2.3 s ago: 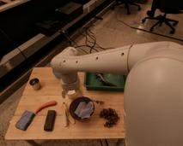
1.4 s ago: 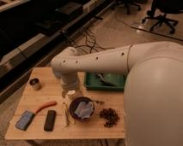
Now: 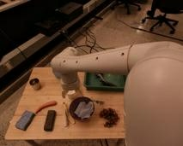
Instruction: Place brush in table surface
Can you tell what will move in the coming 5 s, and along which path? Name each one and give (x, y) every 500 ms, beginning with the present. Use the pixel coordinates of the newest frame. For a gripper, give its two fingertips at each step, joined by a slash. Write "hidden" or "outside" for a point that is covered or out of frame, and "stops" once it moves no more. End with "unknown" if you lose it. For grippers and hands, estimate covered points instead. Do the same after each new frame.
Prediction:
robot's right gripper: (63, 96)/(81, 94) (66, 94)/(84, 92) (84, 89)/(101, 87) (95, 85)/(110, 82) (96, 85)/(111, 82) (100, 82)/(113, 79) (104, 81)/(114, 76) (101, 82)/(111, 75) (102, 82)/(112, 75) (101, 80)/(111, 74) (100, 80)/(109, 74)

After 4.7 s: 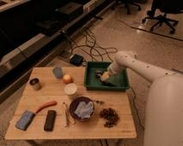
black-handled brush: (105, 80) (105, 80) (104, 80) (102, 80) (102, 77) (102, 82) (102, 87) (105, 94) (110, 96) (114, 100) (117, 105)
robot's right gripper: (100, 79)/(110, 73) (99, 80)/(108, 75) (95, 82)/(103, 77) (95, 81)/(97, 79) (97, 75)/(98, 75) (98, 73)/(99, 72) (95, 82)/(96, 82) (97, 93)/(97, 93) (104, 93)/(104, 93) (107, 97)/(107, 97) (111, 102)/(112, 102)

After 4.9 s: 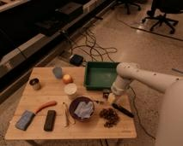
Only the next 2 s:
robot's right gripper: (110, 102)/(111, 101) (110, 103)/(114, 101) (107, 105)/(119, 99) (107, 105)/(120, 99) (107, 101)/(122, 95)

